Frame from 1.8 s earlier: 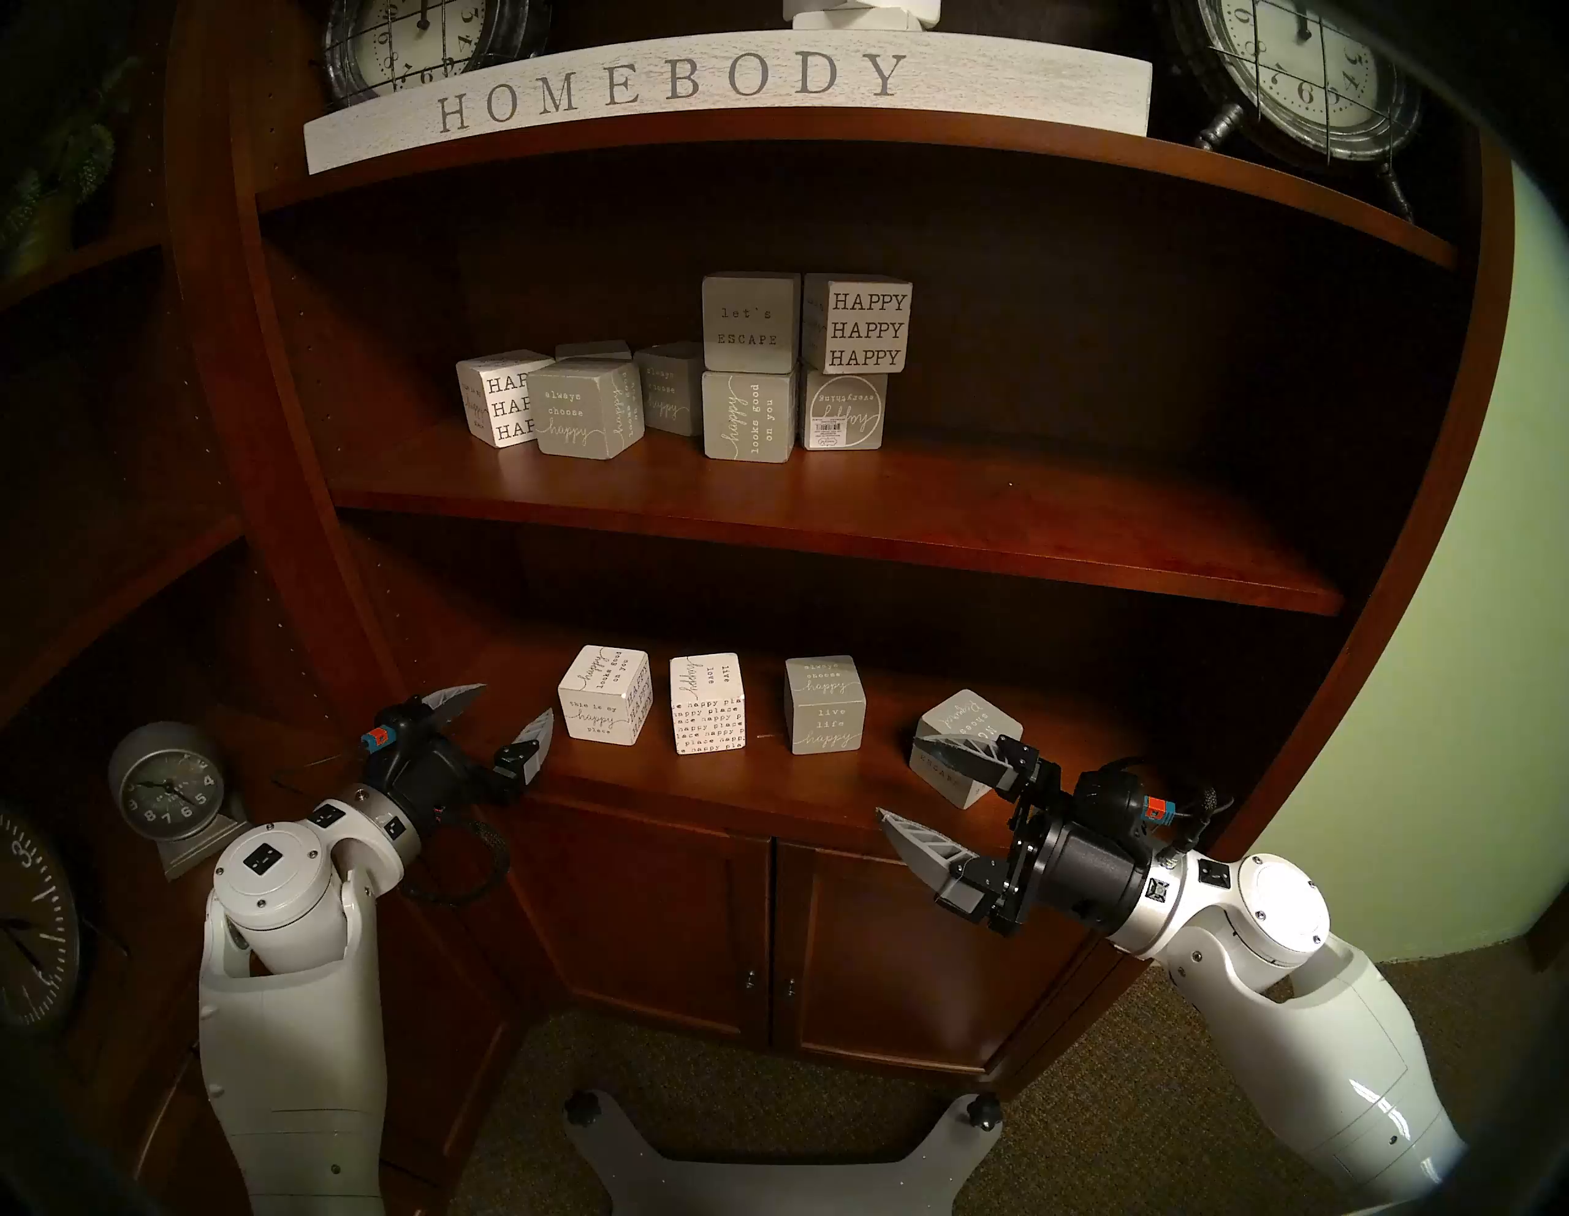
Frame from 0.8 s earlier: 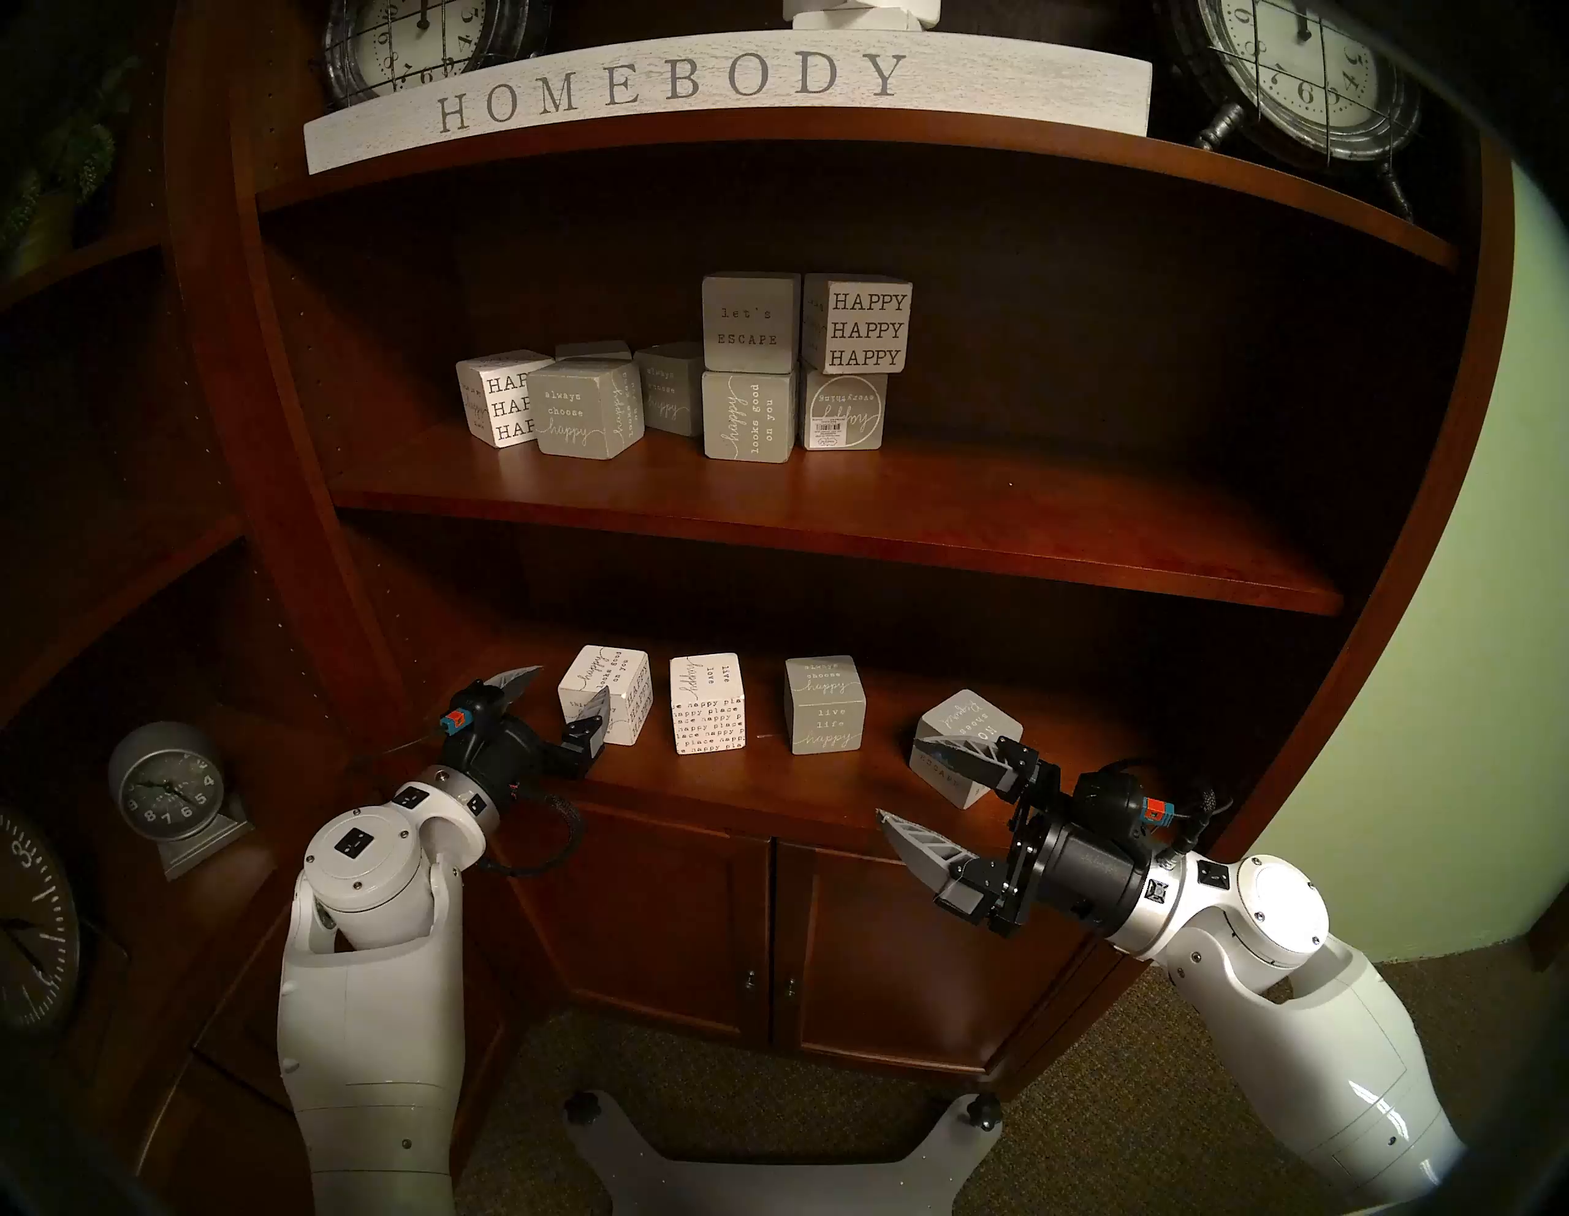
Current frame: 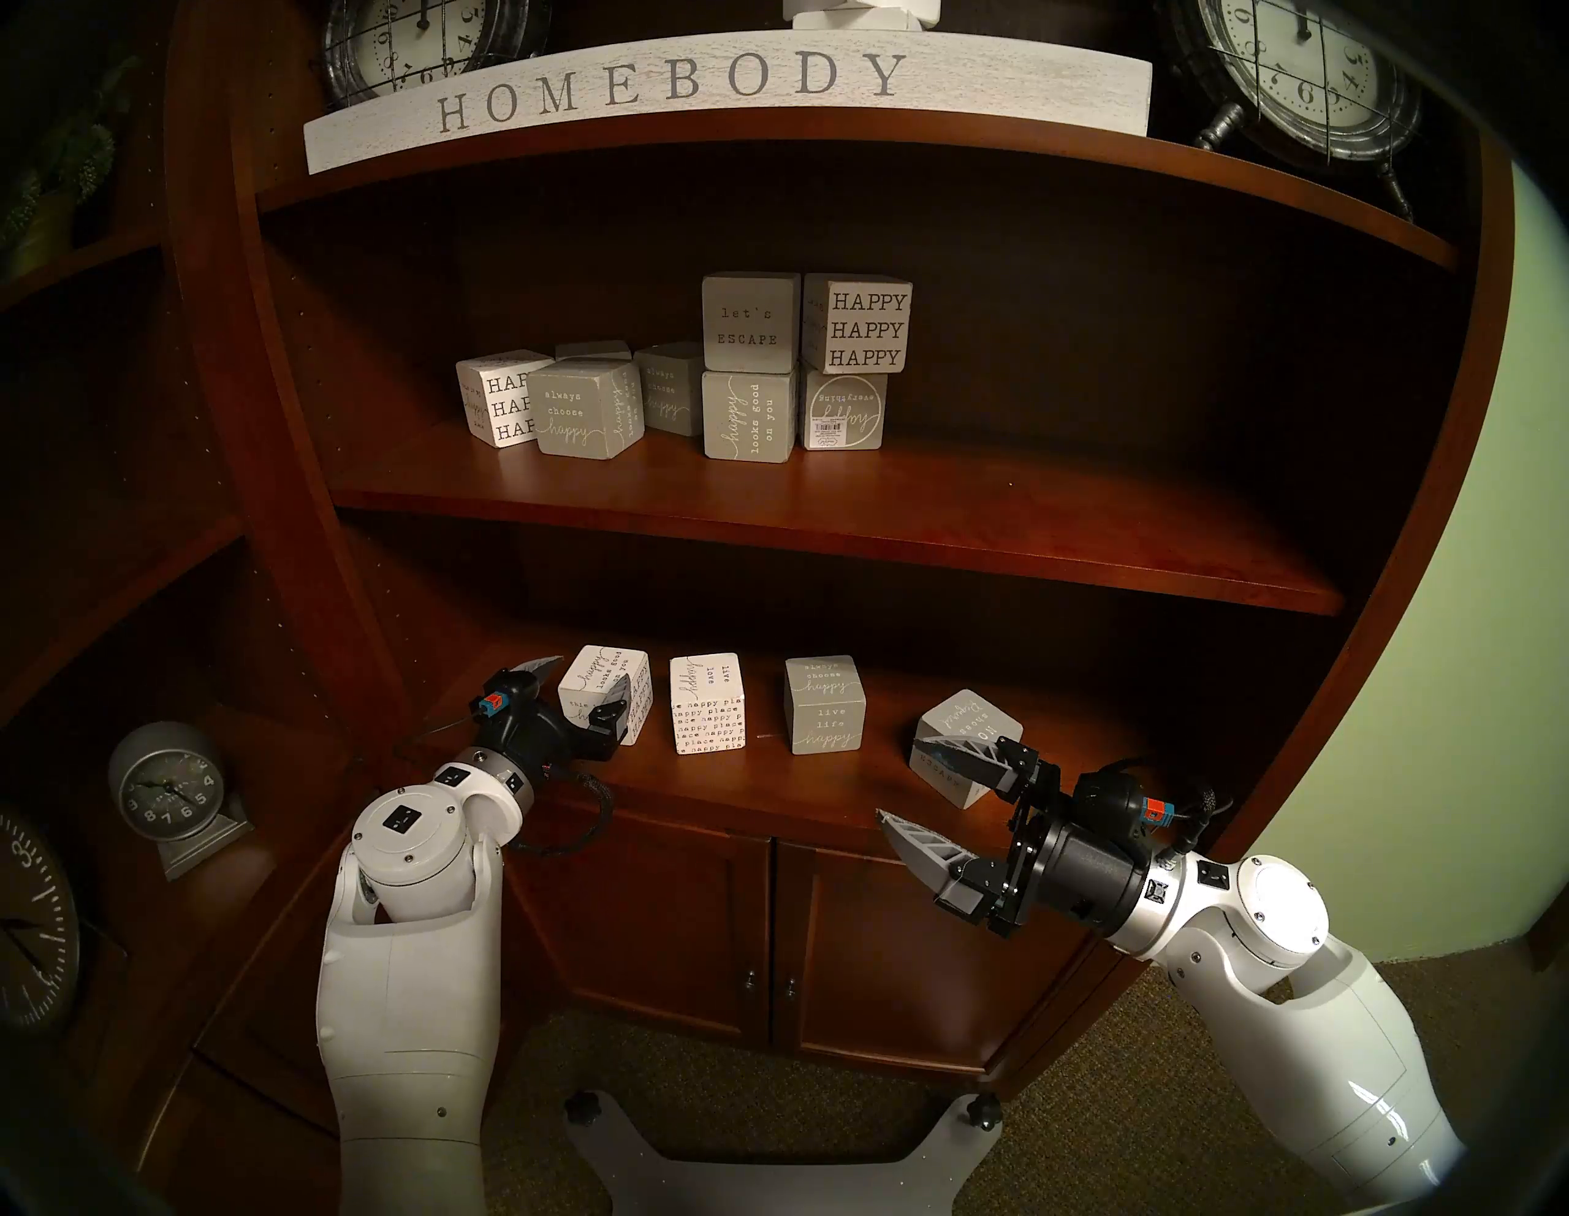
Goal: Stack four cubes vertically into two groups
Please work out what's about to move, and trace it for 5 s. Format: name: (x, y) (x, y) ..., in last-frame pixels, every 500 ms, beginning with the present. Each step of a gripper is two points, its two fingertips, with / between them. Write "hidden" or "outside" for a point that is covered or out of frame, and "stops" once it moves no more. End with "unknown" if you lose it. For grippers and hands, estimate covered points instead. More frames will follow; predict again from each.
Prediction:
white lettered cube: (605, 694) (605, 694) (605, 694) (603, 694) (595, 682) (595, 658) (609, 634) (637, 633) (677, 625) (694, 623) (704, 630)
robot's left gripper: (561, 655)/(627, 672) (573, 656)/(639, 672) (571, 661)/(637, 676) (574, 667)/(638, 680) (581, 666)/(629, 676) (571, 627)/(621, 638) (584, 609)/(634, 623) (616, 605)/(668, 622) (654, 600)/(708, 615) (672, 599)/(727, 613) (680, 608)/(734, 620)

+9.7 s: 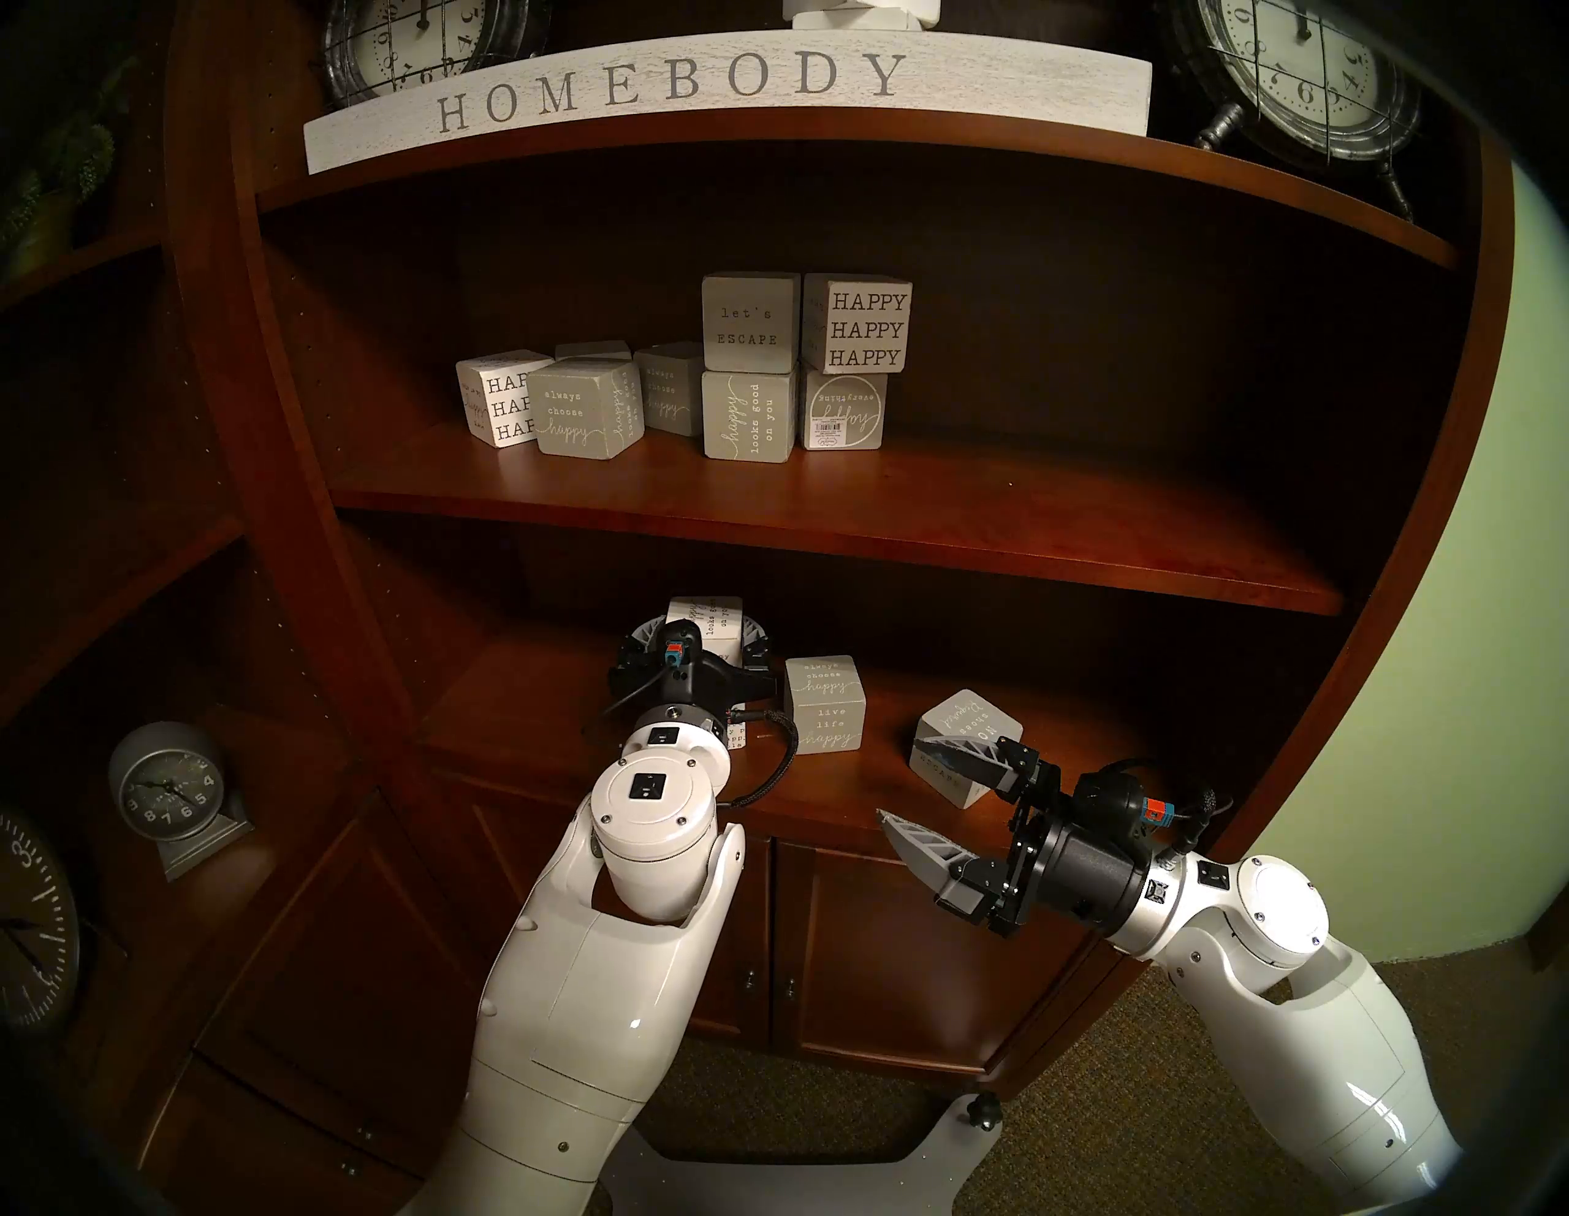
robot's left gripper: (669, 614)/(744, 614) (666, 609)/(741, 610) (664, 605)/(740, 608) (667, 601)/(743, 604) (664, 589)/(741, 595) (614, 595)/(693, 602) (545, 615)/(626, 623) (473, 645)/(556, 656) (494, 712)/(570, 733) (492, 762)/(566, 800) (487, 780)/(561, 822)

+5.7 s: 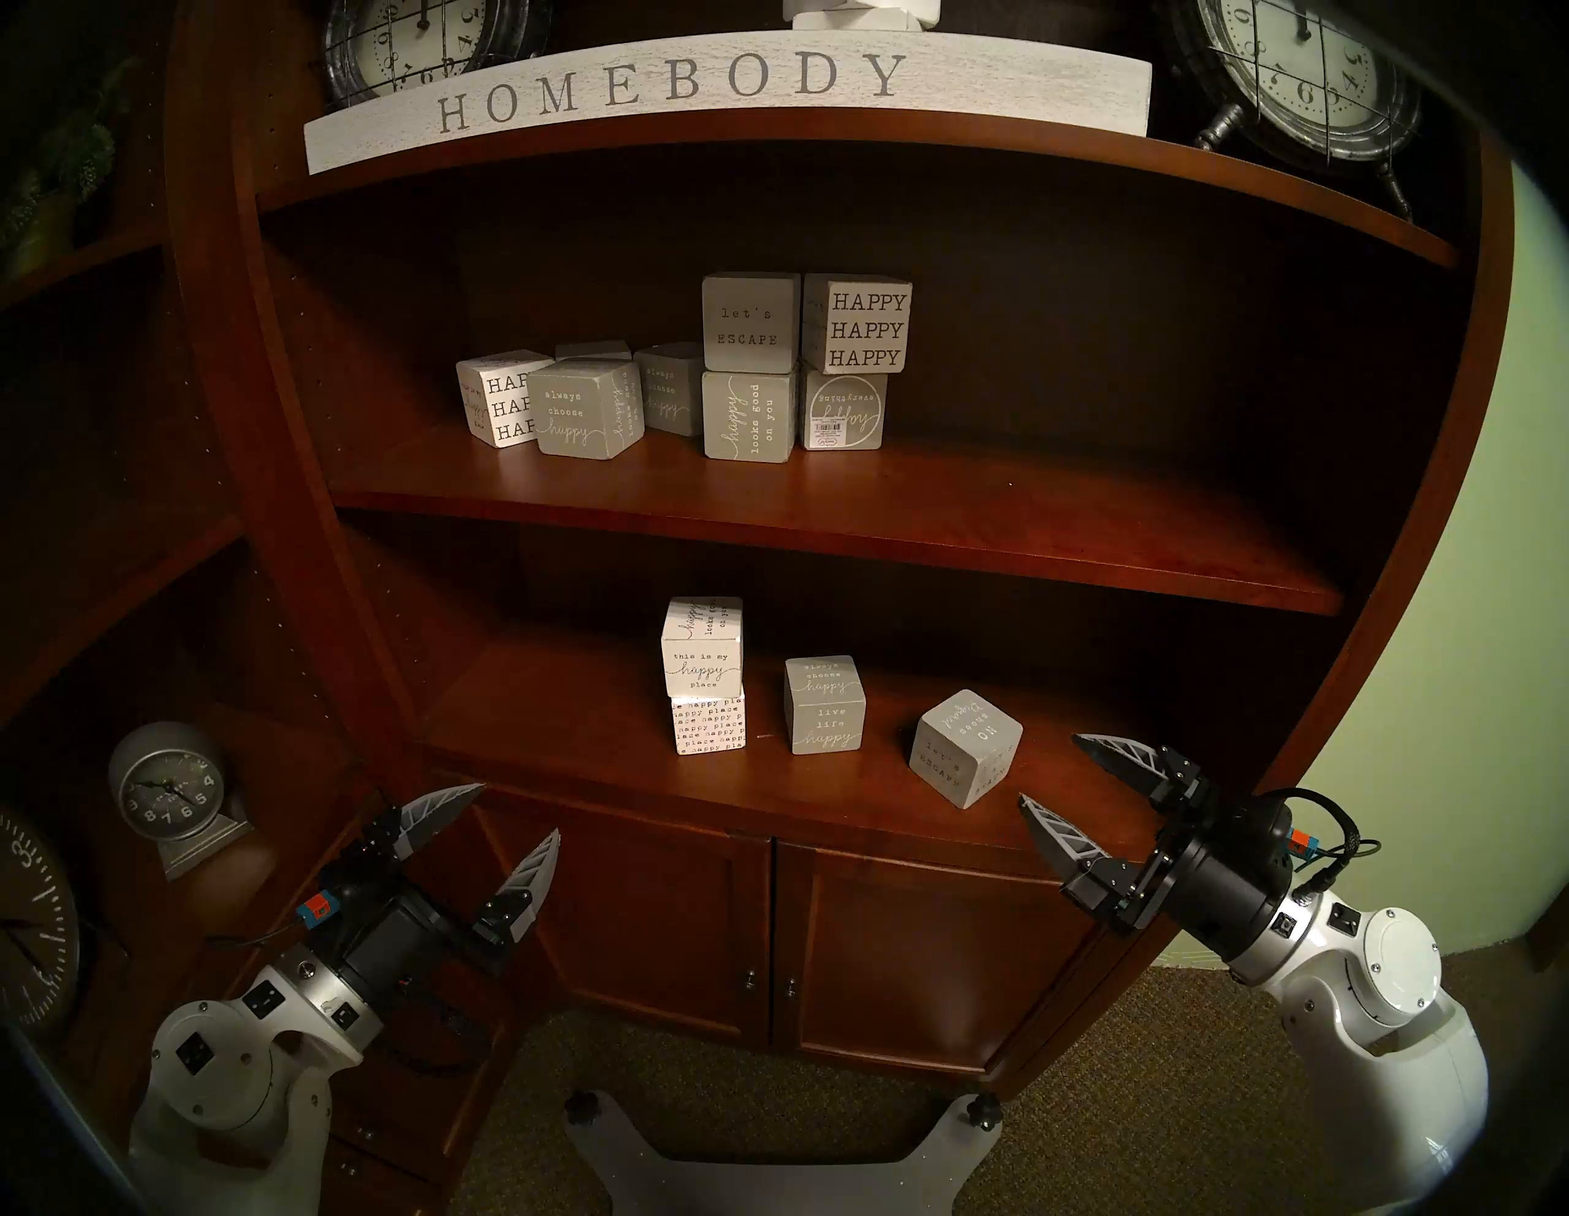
gray lettered cube: (966, 748) (966, 748) (966, 748) (966, 748) (966, 748) (965, 748) (963, 748) (962, 748) (961, 748) (959, 746) (941, 726)
robot's right gripper: (1069, 736)/(1018, 795) (1079, 716)/(1032, 766) (1045, 705)/(994, 745) (1027, 694)/(977, 729) (1005, 689)/(958, 723) (1002, 692)/(954, 724) (985, 701)/(938, 737) (982, 702)/(934, 737) (977, 713)/(930, 747) (974, 714)/(936, 739) (979, 702)/(942, 722)

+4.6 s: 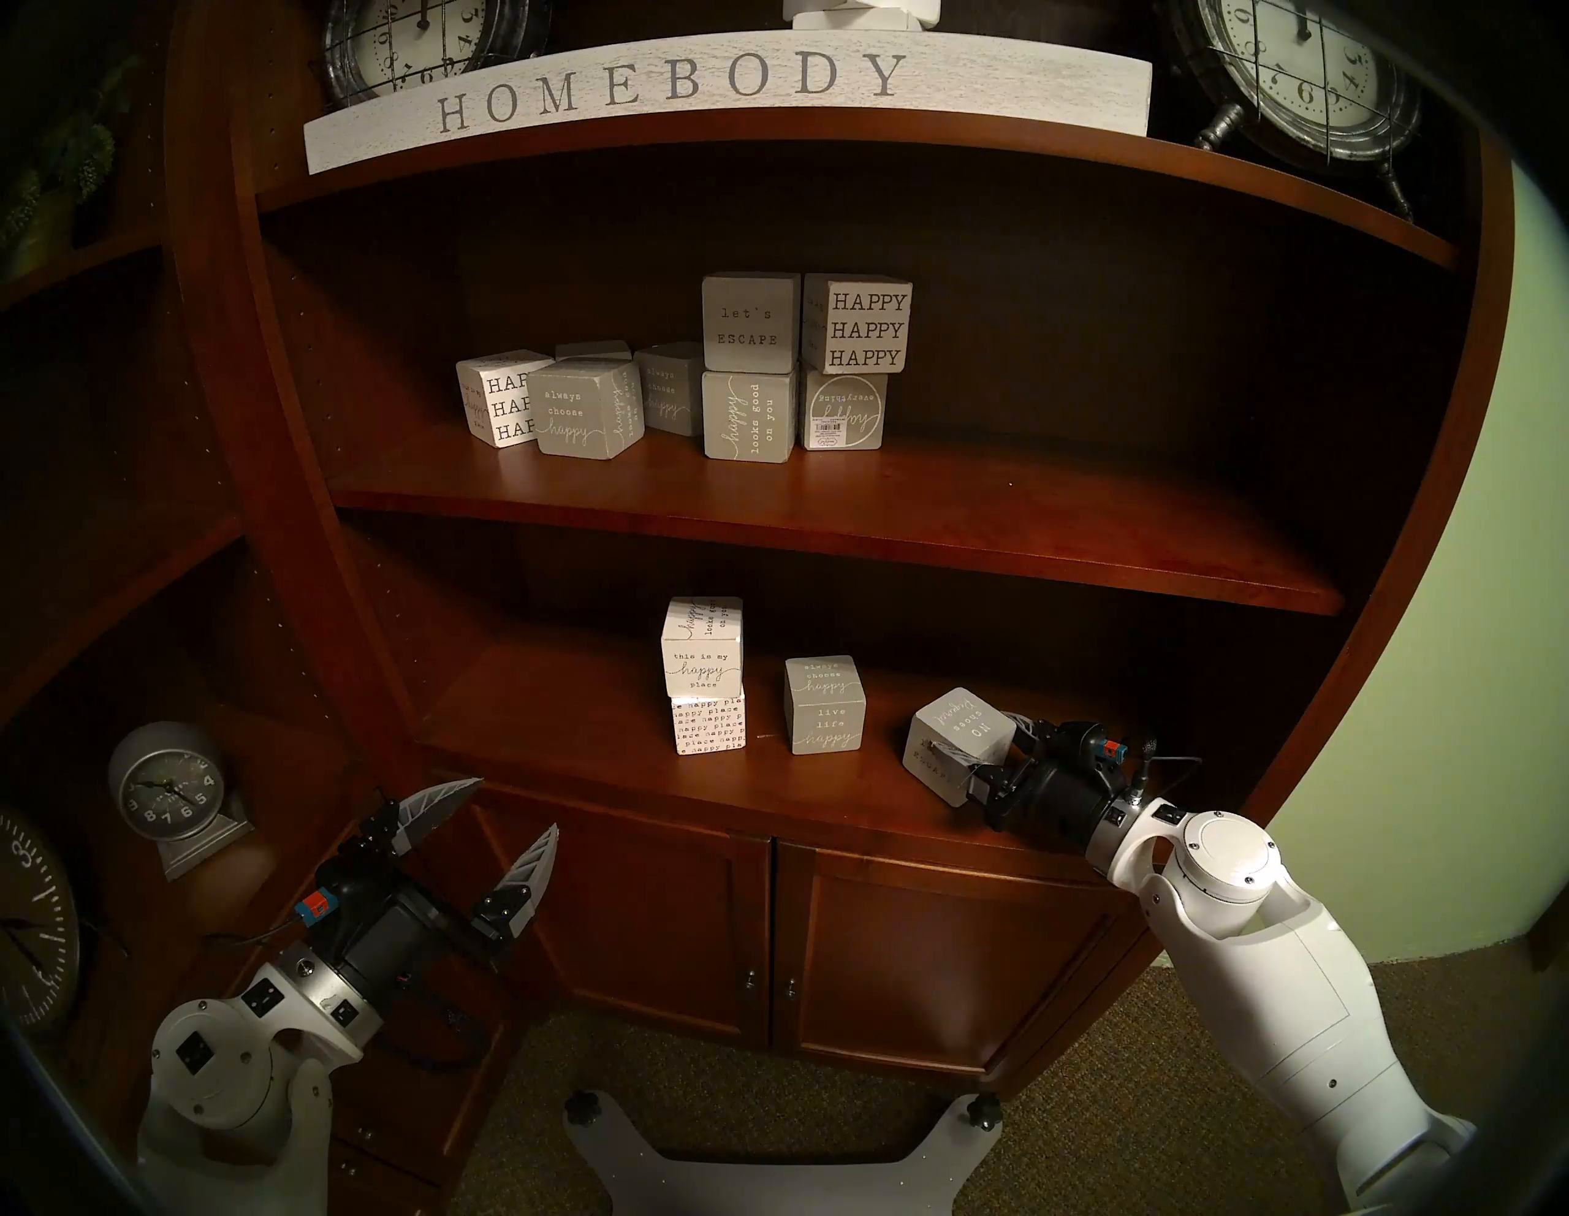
gray lettered cube: (959, 745) (936, 721) (914, 696) (889, 676) (870, 660) (855, 654) (849, 653) (842, 653) stops
robot's right gripper: (975, 714)/(937, 738) (980, 695)/(940, 714) (942, 669)/(896, 680) (920, 648)/(870, 652) (900, 634)/(849, 635) (881, 628)/(831, 627) (869, 624)/(819, 622) (867, 631)/(818, 629) (866, 630)/(814, 628) (867, 631)/(796, 628) (867, 629)/(796, 627)

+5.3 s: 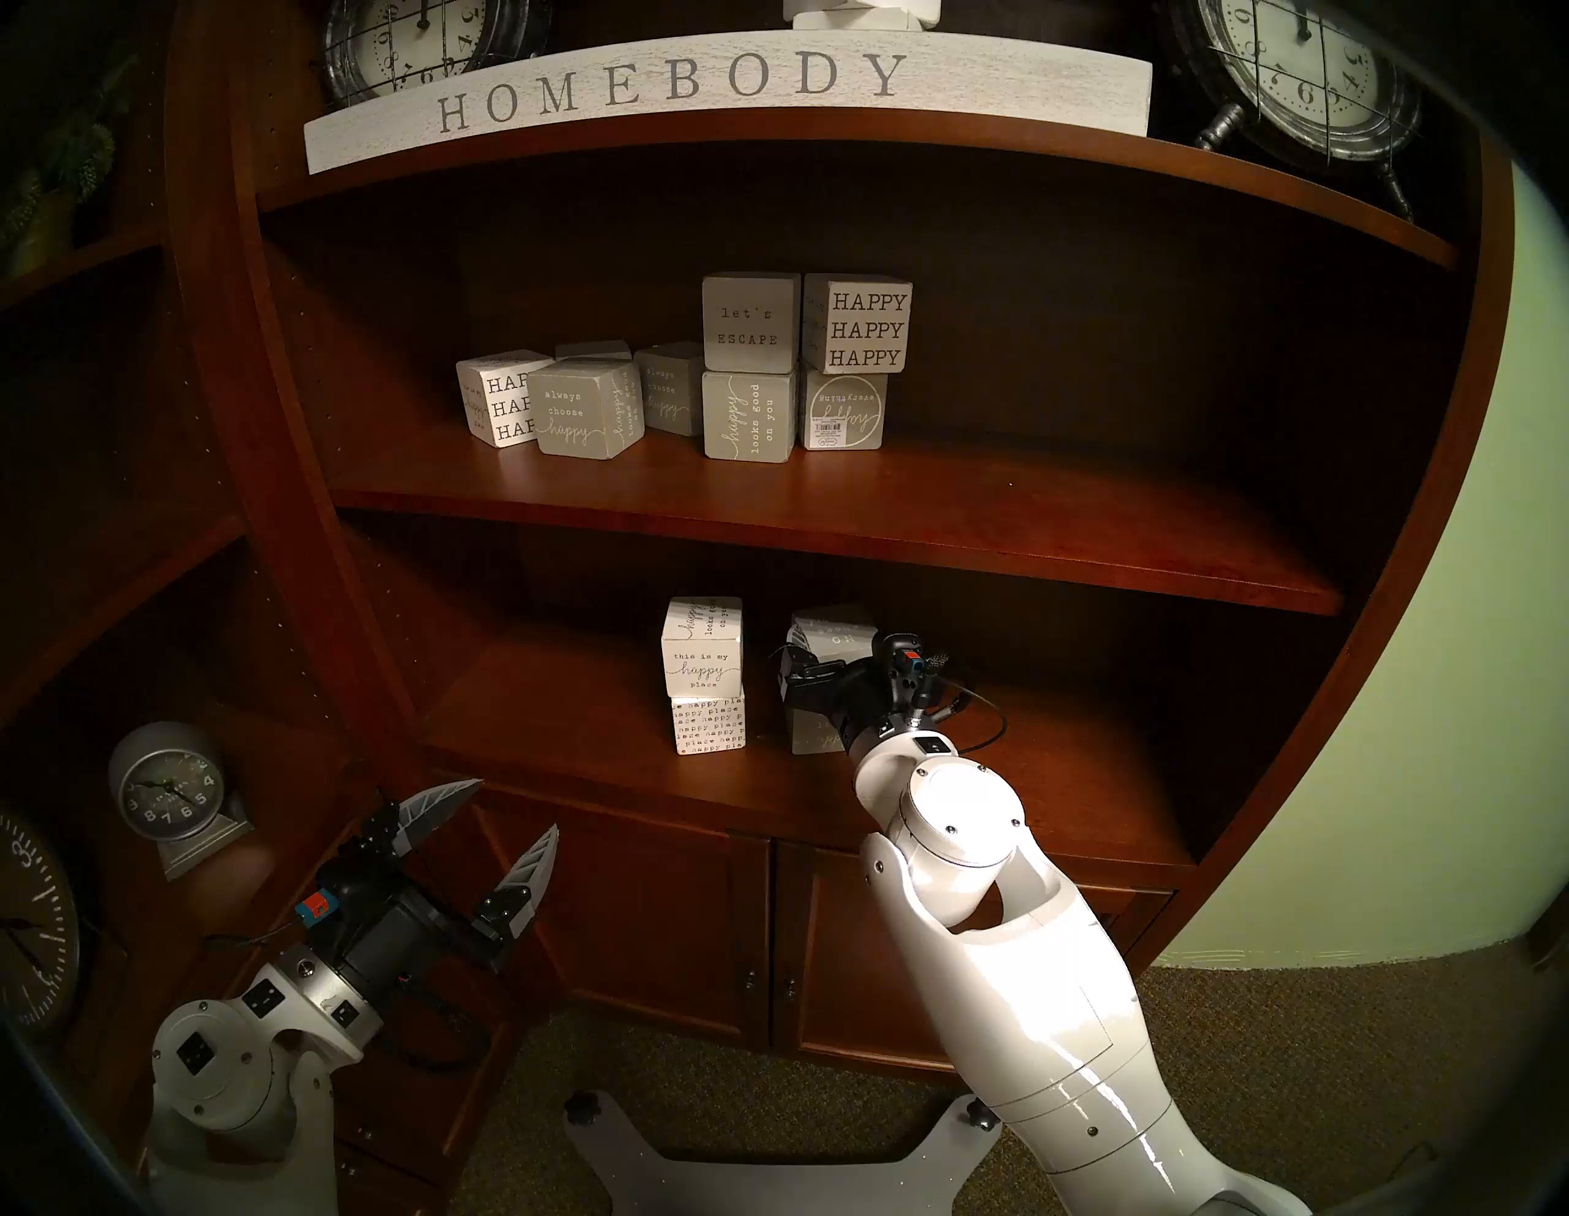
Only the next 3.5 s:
robot's right gripper: (867, 627)/(795, 624) (867, 617)/(795, 614) (868, 599)/(794, 598) (859, 578)/(781, 581) (828, 629)/(749, 655) (847, 700)/(779, 759) (844, 805)/(796, 902) (866, 846)/(830, 957)

